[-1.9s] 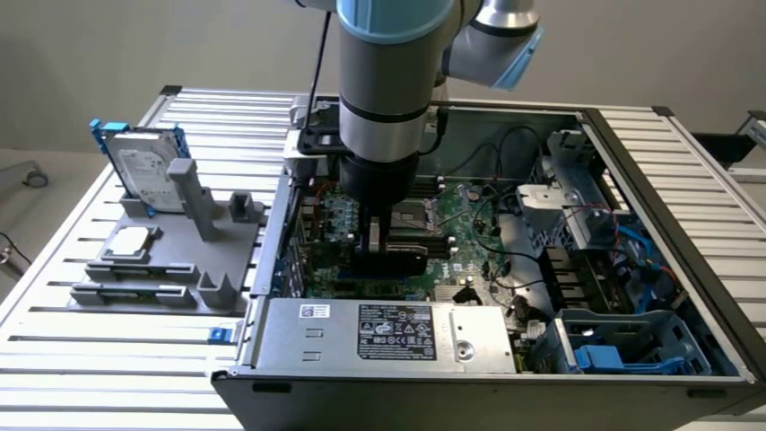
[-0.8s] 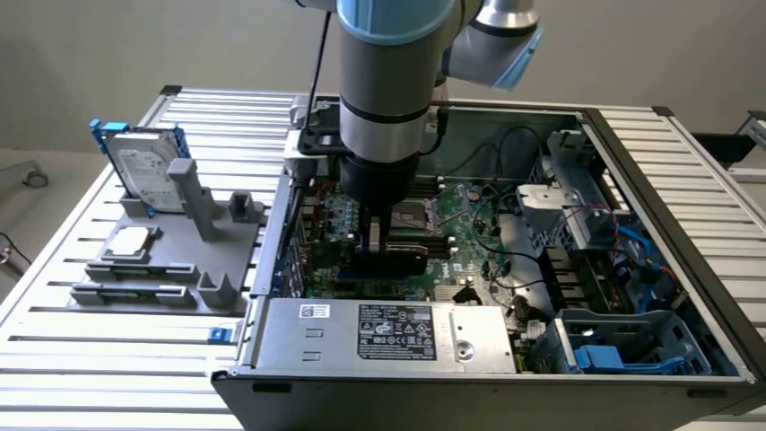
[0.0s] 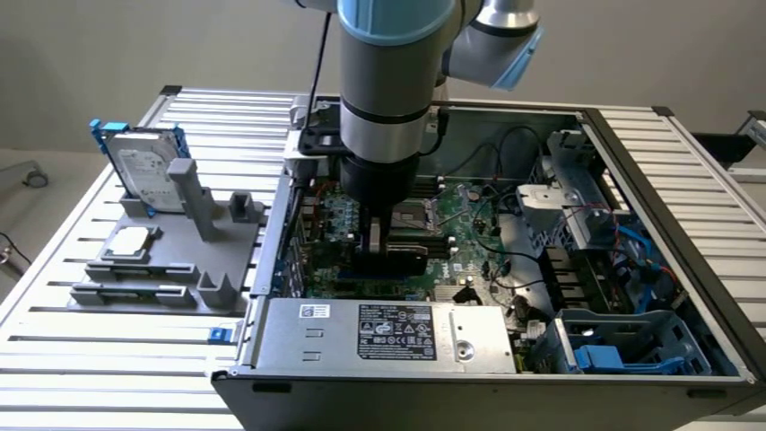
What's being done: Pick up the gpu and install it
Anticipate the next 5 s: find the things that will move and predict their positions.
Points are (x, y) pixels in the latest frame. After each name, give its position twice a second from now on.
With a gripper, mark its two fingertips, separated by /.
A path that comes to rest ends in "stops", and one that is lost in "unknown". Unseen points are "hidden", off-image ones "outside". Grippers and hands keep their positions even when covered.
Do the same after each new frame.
gripper: (371, 249)/(371, 260) (378, 249)/(378, 260) (378, 249)/(378, 260) (378, 249)/(378, 260) (378, 249)/(378, 260) (378, 248)/(378, 260) (378, 242)/(378, 266) (378, 238)/(378, 269) (378, 235)/(378, 271) (378, 228)/(378, 275) (378, 223)/(379, 277)

